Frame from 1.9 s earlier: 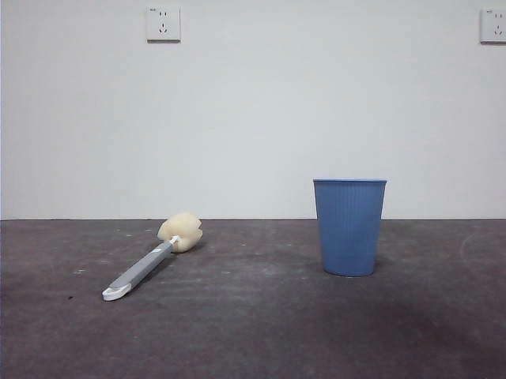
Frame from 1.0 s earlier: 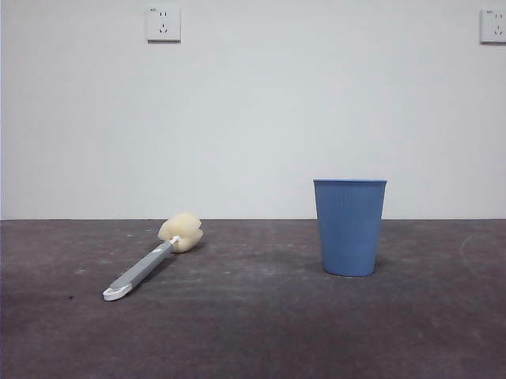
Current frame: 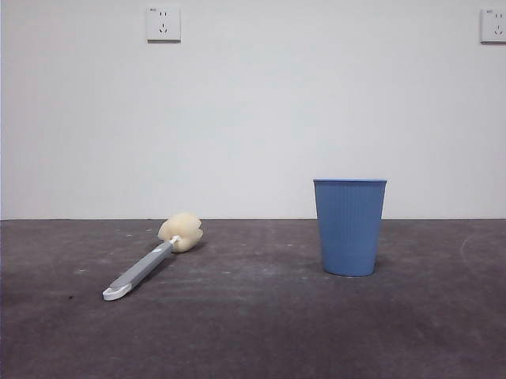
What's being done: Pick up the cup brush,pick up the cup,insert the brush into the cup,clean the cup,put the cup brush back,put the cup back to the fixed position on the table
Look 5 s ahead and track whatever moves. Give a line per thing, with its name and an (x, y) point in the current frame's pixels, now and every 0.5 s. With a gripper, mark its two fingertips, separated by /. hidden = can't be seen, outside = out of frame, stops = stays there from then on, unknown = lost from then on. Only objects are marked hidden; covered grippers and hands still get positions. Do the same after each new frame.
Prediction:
cup brush with grey handle and cream sponge head: (158, 253) (158, 253) (158, 253) (158, 253) (158, 253) (164, 250) (148, 127) (101, 58) (98, 69) (100, 71) (102, 77)
blue ribbed plastic cup: (349, 226) (349, 226) (349, 226) (349, 226) (349, 226) (349, 226) (349, 226) (349, 226) (349, 226) (349, 223) (350, 200)
left gripper: outside (12, 62)/(36, 45) (71, 204)/(140, 195) (111, 259)/(176, 265) (123, 275)/(161, 280) (124, 268)/(143, 279) (99, 141)/(117, 148) (43, 77)/(61, 77) (26, 85)/(44, 85) (25, 87)/(43, 87) (14, 92)/(31, 92)
right gripper: outside outside outside outside outside outside (427, 15)/(487, 82) (353, 174)/(424, 195) (322, 209)/(386, 222) (313, 217)/(370, 225) (316, 198)/(372, 202)

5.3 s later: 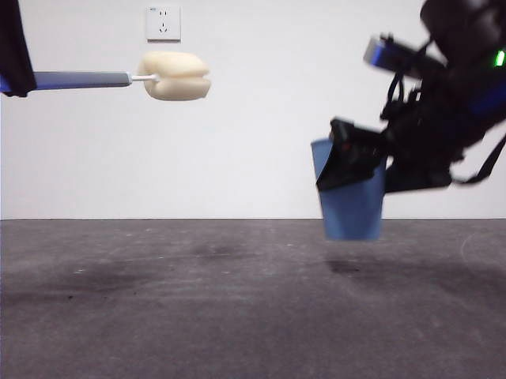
cup brush with grey handle and cream sponge head: (103, 80) (132, 116) (177, 160) (208, 171) (222, 206) (214, 204) (210, 199) (221, 199) (163, 169) (125, 143) (160, 200)
blue ribbed plastic cup: (350, 188) (399, 190) (417, 189) (397, 202) (363, 226) (369, 225) (375, 221) (372, 220) (398, 180) (414, 75) (400, 15)
left gripper: (8, 94)/(24, 96) (0, 126)/(9, 126) (21, 168)/(33, 167) (77, 179)/(88, 183) (122, 201)/(131, 213) (96, 195)/(107, 204) (78, 189)/(89, 196) (117, 190)/(127, 200) (36, 155)/(42, 162) (38, 137)/(46, 142) (118, 213)/(140, 221)
right gripper: (318, 187)/(373, 189) (383, 217)/(409, 190) (423, 238)/(429, 196) (413, 258)/(407, 213) (386, 286)/(371, 237) (390, 283)/(376, 236) (393, 278)/(381, 232) (390, 278)/(379, 232) (401, 227)/(405, 188) (395, 138)/(431, 111) outside

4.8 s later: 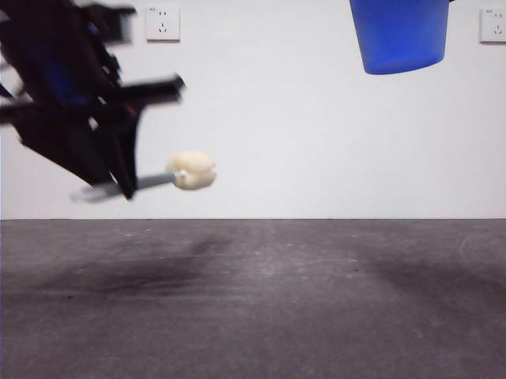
cup brush with grey handle and cream sponge head: (154, 180) (170, 235) (176, 256) stops
blue ribbed plastic cup: (399, 14) (400, 15) (391, 30) (349, 113) (338, 210) (339, 221) (339, 226) stops
left gripper: (108, 189)/(130, 198) (135, 253)/(157, 260) (142, 269)/(173, 272) (120, 206)/(174, 196) (96, 104)/(149, 81) (90, 101)/(142, 79) (76, 107)/(128, 87) (59, 126)/(100, 103) (61, 122)/(78, 116) (90, 106)/(101, 103) outside
right gripper: outside outside outside (312, 113)/(376, 122) (305, 207)/(361, 208) (303, 215)/(364, 215) (325, 182)/(393, 187) (380, 72)/(456, 132) (439, 83)/(500, 155) (449, 90)/(504, 162) (449, 90)/(504, 162)

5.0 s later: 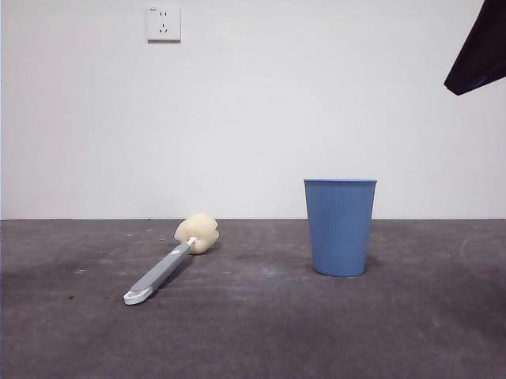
right gripper: (449, 90)/(504, 162) (449, 90)/(504, 162) (449, 90)/(504, 162) (449, 90)/(504, 162) (449, 90)/(504, 162) (456, 74)/(504, 146) (468, 44)/(504, 117) outside outside outside outside

